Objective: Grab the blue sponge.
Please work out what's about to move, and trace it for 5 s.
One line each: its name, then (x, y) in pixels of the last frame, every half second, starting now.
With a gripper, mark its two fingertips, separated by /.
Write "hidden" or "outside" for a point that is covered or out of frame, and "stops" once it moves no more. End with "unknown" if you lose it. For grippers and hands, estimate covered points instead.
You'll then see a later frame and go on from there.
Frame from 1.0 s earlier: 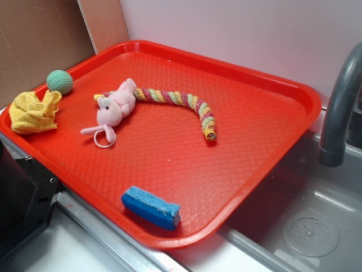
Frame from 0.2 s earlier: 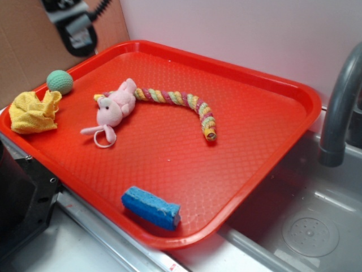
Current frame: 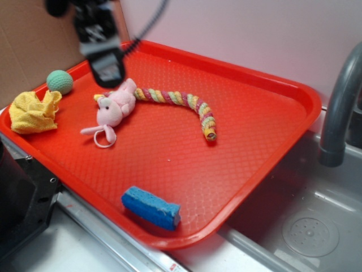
blue sponge: (151, 208) (151, 208) (151, 208) (151, 208) (151, 208) (151, 208) (151, 208) (157, 183) (133, 177) (78, 118) (50, 76)
robot's right gripper: (120, 50)/(123, 80) (144, 62)/(140, 95) (152, 70)/(141, 106) (174, 116)/(143, 163) (177, 177)/(141, 219) (173, 181)/(138, 223) (179, 195)/(144, 235) (183, 195)/(166, 217) (167, 184)/(153, 203) (99, 122)/(98, 138) (69, 73)/(84, 81)

